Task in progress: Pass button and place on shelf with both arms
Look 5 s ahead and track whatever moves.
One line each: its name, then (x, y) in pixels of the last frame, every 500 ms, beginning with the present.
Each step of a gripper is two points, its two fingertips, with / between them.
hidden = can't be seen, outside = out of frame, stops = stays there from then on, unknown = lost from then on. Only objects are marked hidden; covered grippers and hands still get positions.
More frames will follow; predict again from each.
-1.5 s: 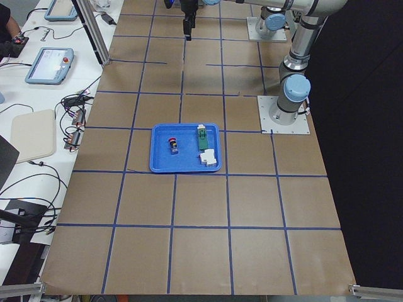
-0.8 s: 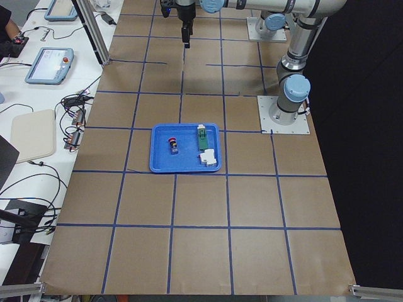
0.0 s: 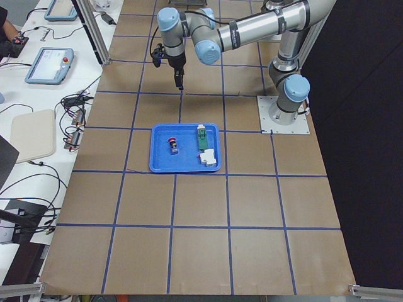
red-capped push button: (173, 145) (173, 145) (173, 145) (173, 145) (175, 143) (176, 132) (175, 95) (177, 61) (181, 32) (184, 19) (187, 8)
robot's left gripper: (180, 96)/(182, 83) (170, 124)/(182, 113) (161, 143)/(179, 138) (164, 149)/(180, 145) (172, 149)/(179, 146) (175, 139)/(180, 137) (173, 102)/(178, 101) (176, 61)/(182, 61) (181, 27)/(186, 27) (184, 10)/(189, 10) (184, 7)/(190, 8)
robot's right gripper: outside outside outside (186, 3)/outside (192, 3)/outside (193, 4)/outside (191, 3)/outside (191, 3)/outside (191, 2)/outside outside outside

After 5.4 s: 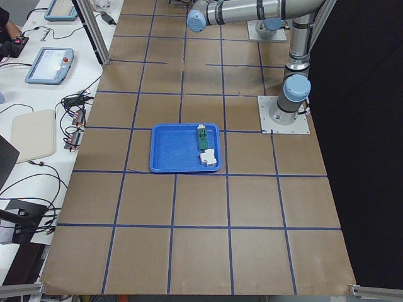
robot's left gripper: (186, 4)/(191, 4) outside/(193, 0) outside outside outside outside outside outside outside (183, 10)/(200, 8) (190, 27)/(205, 20)

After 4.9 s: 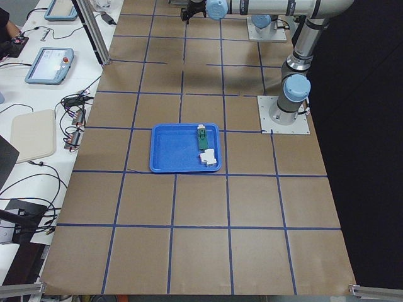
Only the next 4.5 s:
robot's left gripper: (188, 25)/(204, 19) (194, 35)/(208, 27) (193, 46)/(200, 35) (194, 48)/(196, 36) stops

